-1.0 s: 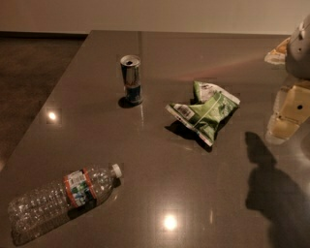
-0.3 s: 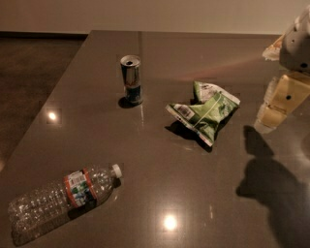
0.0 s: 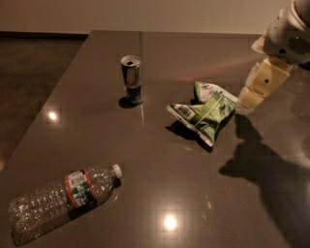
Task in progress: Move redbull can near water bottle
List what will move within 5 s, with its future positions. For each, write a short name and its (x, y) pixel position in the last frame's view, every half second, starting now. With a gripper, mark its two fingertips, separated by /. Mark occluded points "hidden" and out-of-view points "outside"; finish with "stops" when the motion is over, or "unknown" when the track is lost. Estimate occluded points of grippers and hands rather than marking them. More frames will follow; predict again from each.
robot gripper: (241, 111)/(253, 47) (203, 90)/(218, 45) (171, 85)/(185, 48) (149, 89)/(160, 54) (137, 91)/(147, 58) (130, 91)/(140, 58) (121, 91)/(131, 58) (117, 85)/(125, 60) (120, 77)/(124, 65) (119, 76)/(121, 63) (117, 76)/(119, 63)

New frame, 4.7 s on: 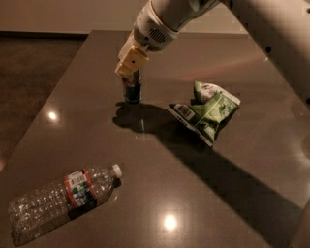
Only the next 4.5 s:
Red Bull can: (131, 78) (129, 79) (127, 80) (118, 89) (103, 105) (95, 116) (88, 127) (84, 134) (82, 139) (82, 140)
robot gripper: (119, 76)/(120, 62) (117, 77)/(118, 63) (115, 77)/(116, 63) (103, 85)/(104, 69) (88, 101)/(87, 83) (80, 114)/(77, 95) (71, 127)/(67, 108) (68, 135)/(63, 114) (64, 141)/(61, 120) (73, 158)/(59, 105)

